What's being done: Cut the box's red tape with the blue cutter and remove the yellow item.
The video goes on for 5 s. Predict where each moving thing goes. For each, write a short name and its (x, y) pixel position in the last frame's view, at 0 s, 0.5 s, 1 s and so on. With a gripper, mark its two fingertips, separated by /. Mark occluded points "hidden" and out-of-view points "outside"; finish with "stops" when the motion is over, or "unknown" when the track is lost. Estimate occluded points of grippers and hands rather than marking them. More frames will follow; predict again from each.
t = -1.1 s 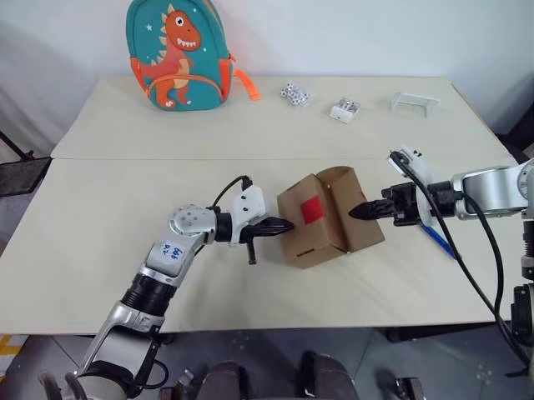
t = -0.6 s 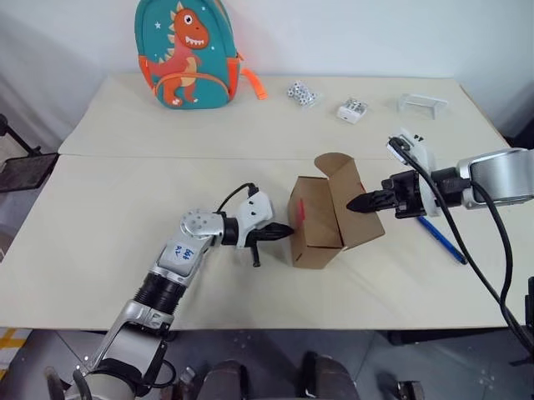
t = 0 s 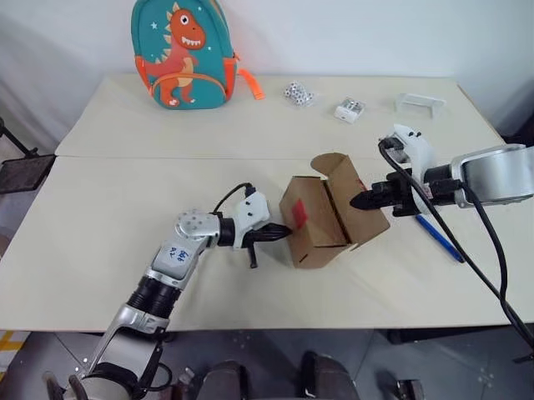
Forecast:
brown cardboard box with red tape: (331, 212) (331, 213) (323, 216) (318, 217) (320, 216) (323, 216) (323, 214) (324, 214) (324, 212) (321, 209) (319, 205)
yellow plush toy: hidden hidden hidden hidden hidden hidden (302, 224) (320, 225) (317, 222) (311, 221) (305, 220)
left gripper: (292, 230)/(292, 232) (295, 231)/(295, 233) (279, 230)/(279, 232) (261, 188)/(261, 189) (306, 219)/(306, 221) (292, 218)/(292, 220) (264, 225)/(264, 227) (258, 222)/(258, 224) (266, 203)/(266, 205) (271, 214)/(271, 216) (272, 224)/(272, 227)
right gripper: (350, 203)/(352, 201) (350, 202)/(352, 200) (342, 201)/(345, 198) (340, 201)/(343, 198) (342, 203)/(345, 200) (351, 203)/(353, 201) (361, 203)/(364, 201) (357, 203)/(359, 201) (356, 200)/(358, 197) (352, 192)/(355, 190) (350, 186)/(352, 183)

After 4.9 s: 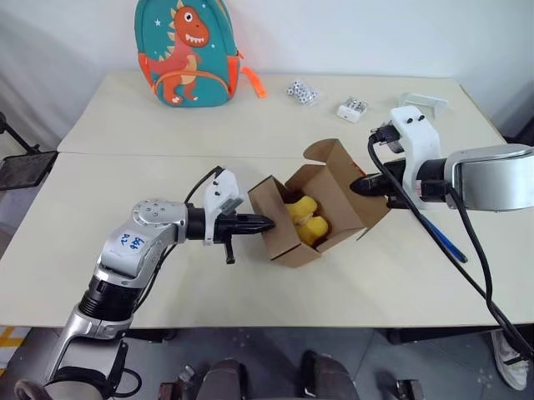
brown cardboard box with red tape: (319, 206) (317, 210) (314, 217) (313, 223) (321, 215) (322, 213) (321, 214) (320, 214) (321, 213) (324, 213) (315, 214)
yellow plush toy: (305, 220) (296, 226) (286, 234) (280, 240) (283, 240) (282, 240) (281, 240) (281, 240) (282, 239) (298, 229) (269, 168)
left gripper: (275, 223)/(275, 225) (267, 229)/(267, 231) (260, 235)/(260, 237) (256, 238)/(256, 240) (253, 236)/(253, 238) (213, 223)/(213, 225) (186, 217)/(189, 244) (235, 205)/(235, 247) (278, 208)/(274, 245) (291, 214)/(290, 230) (254, 162)/(255, 171)
right gripper: (350, 187)/(352, 184) (349, 193)/(351, 191) (347, 203)/(350, 200) (348, 210)/(350, 207) (338, 197)/(361, 179) (375, 164)/(401, 140) (391, 236)/(406, 191) (391, 274)/(403, 218) (385, 270)/(401, 214) (381, 266)/(399, 211) (370, 260)/(386, 206)

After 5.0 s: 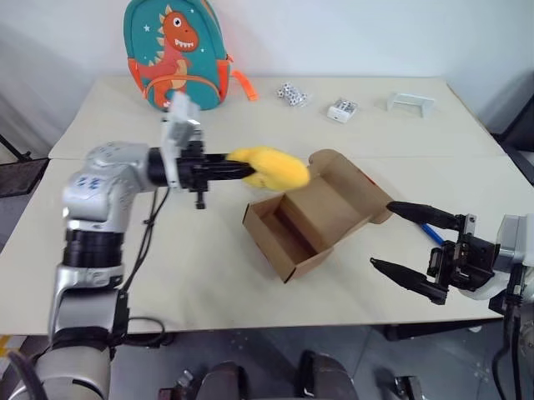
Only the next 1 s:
brown cardboard box with red tape: (315, 214) (332, 212) (331, 212)
yellow plush toy: (269, 168) (136, 227) (141, 233)
left gripper: (254, 162)/(255, 171) (125, 231)/(128, 234) (113, 228)/(138, 247)
right gripper: (370, 260)/(386, 206) (337, 262)/(349, 208) (331, 276)/(339, 223)

